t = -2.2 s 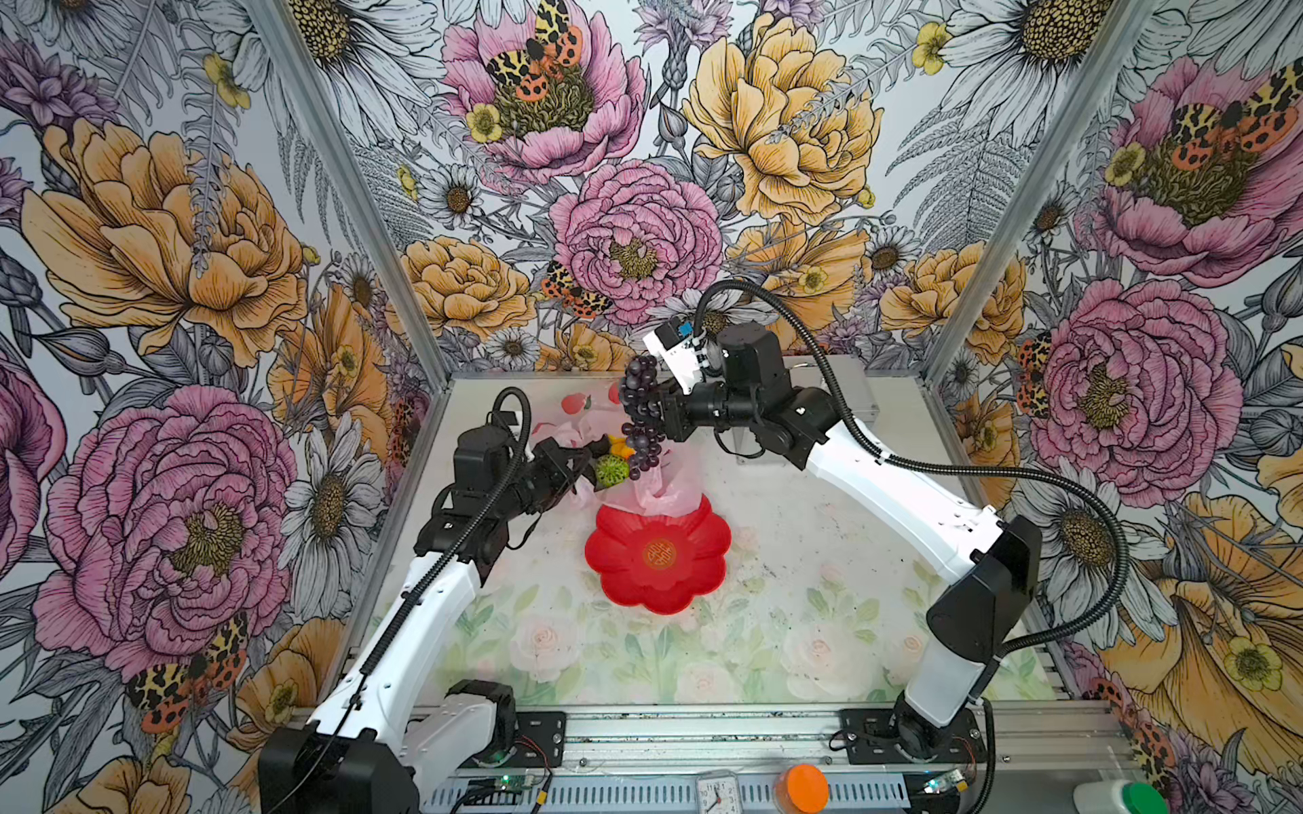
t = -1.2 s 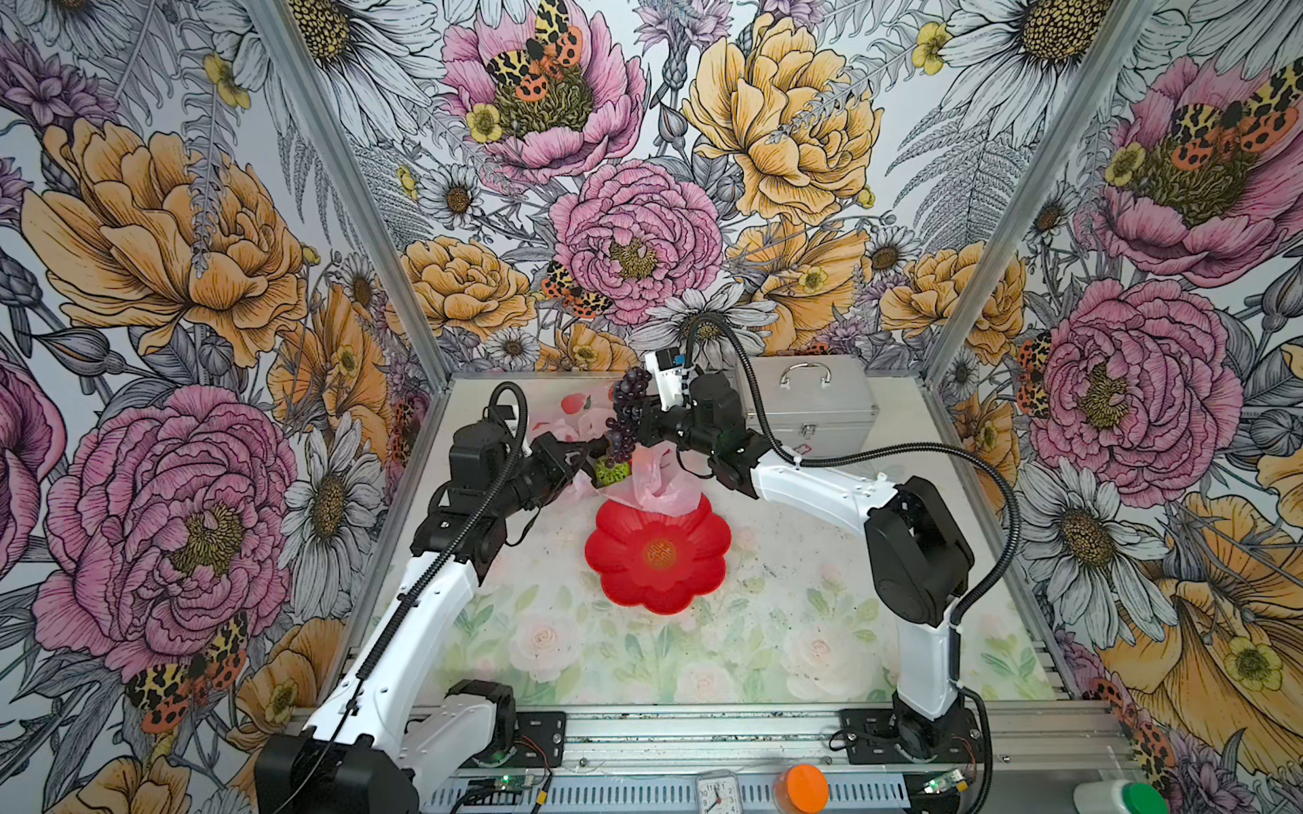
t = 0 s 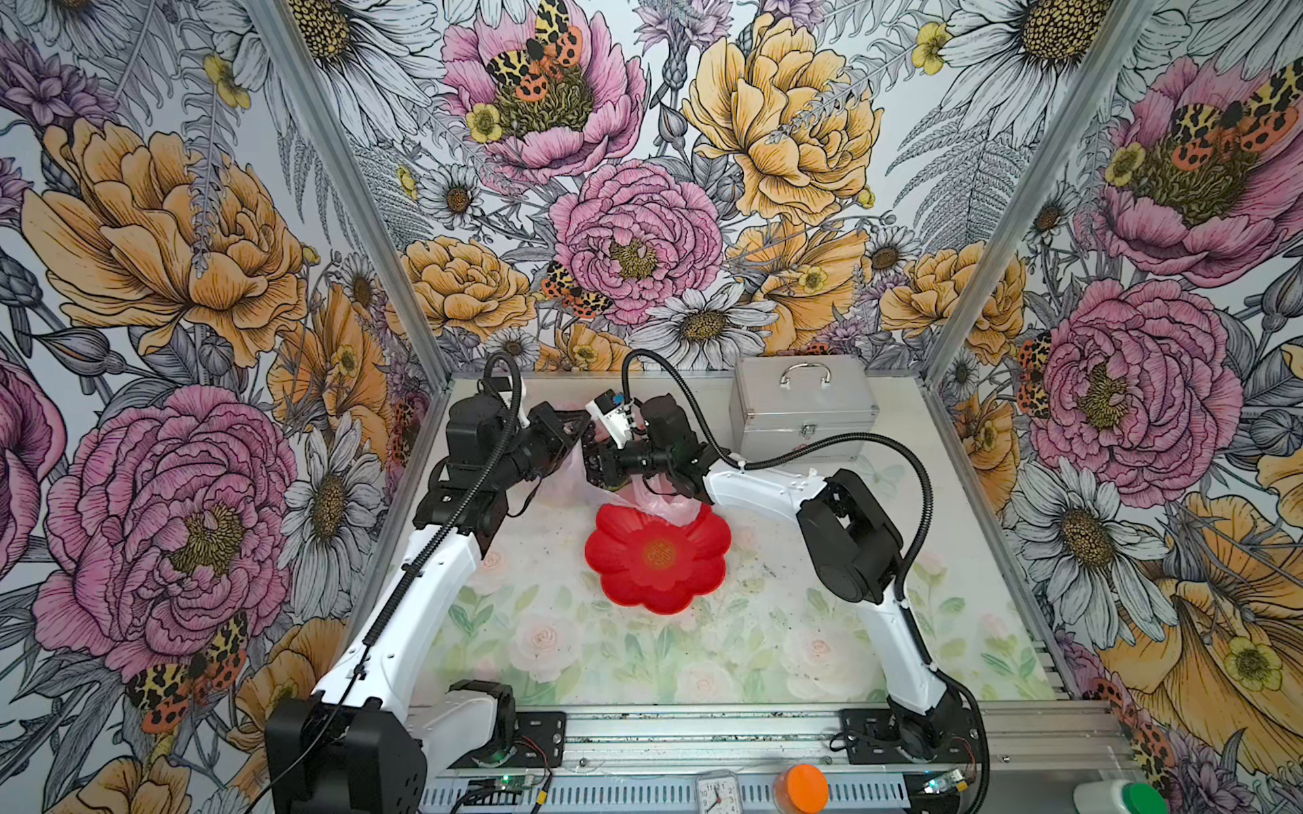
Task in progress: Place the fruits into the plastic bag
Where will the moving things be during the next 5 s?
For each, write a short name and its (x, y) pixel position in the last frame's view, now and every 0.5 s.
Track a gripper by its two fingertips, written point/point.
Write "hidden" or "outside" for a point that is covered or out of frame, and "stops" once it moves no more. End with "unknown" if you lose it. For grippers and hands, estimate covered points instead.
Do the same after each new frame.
robot's right gripper: (569, 463)/(572, 460) (568, 467)/(577, 461) (563, 470)/(592, 450) (601, 436)/(634, 420) (636, 372)/(674, 370) (655, 430)/(695, 432) (633, 506)/(668, 492) (646, 508)/(679, 491) (656, 510)/(686, 492) (666, 512)/(685, 498) (659, 510)/(660, 510)

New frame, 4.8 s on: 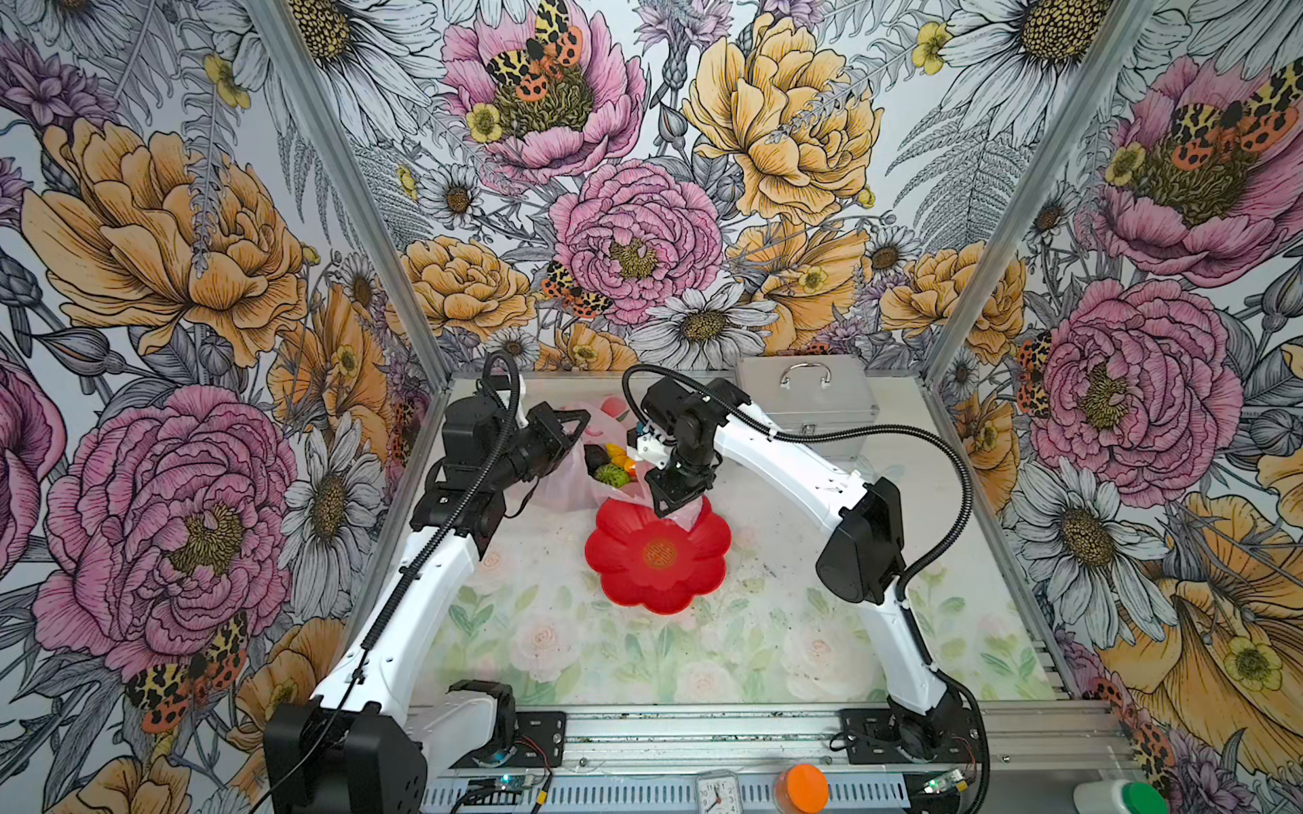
pink plastic bag: (621, 460) (615, 452) (601, 399) (625, 387) (649, 368) (660, 417) (666, 416) (668, 439) (667, 442) (666, 433) (664, 423)
orange-red fruit: (635, 470) (637, 464) (611, 413) (670, 440) (692, 417) (668, 431) hidden hidden hidden hidden hidden
robot's left gripper: (588, 415)/(588, 414) (587, 416)/(587, 416) (564, 341)/(564, 341) (574, 291)/(575, 290) (601, 282)/(601, 282) (633, 337)/(633, 336) (727, 359)/(727, 359) (744, 431)/(745, 431) (724, 457)/(747, 444) (683, 412)/(719, 394) (640, 416)/(684, 403)
robot's right gripper: (659, 515)/(667, 509) (657, 452)/(658, 452) (654, 278)/(655, 278) (669, 253)/(669, 254) (687, 253)/(687, 254) (699, 322)/(700, 323) (676, 311)/(676, 312) (667, 362)/(668, 363) (680, 383)/(681, 384) (687, 347)/(697, 358) (711, 349)/(725, 362)

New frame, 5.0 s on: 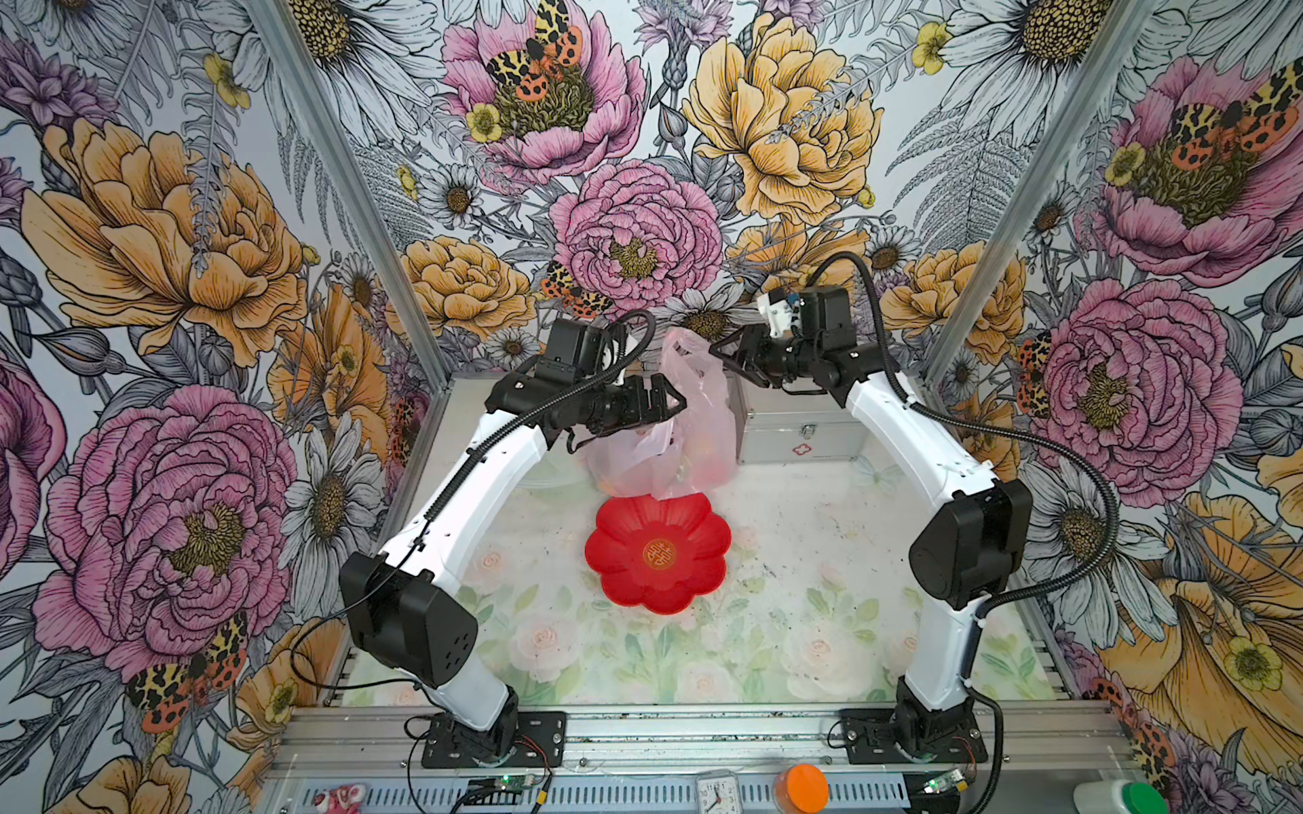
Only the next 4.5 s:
robot's left gripper: (640, 416)/(684, 403) (560, 381)/(607, 364) (510, 439)/(560, 417) (453, 481)/(508, 457) (440, 513)/(495, 485) (430, 520)/(483, 490) (435, 521)/(486, 492) (435, 515)/(486, 488) (446, 498)/(496, 474) (482, 484)/(531, 475)
robot's right gripper: (711, 349)/(725, 362) (742, 345)/(761, 357) (780, 360)/(825, 363) (825, 426)/(878, 428) (859, 460)/(915, 471) (862, 476)/(915, 486) (854, 473)/(907, 479) stops

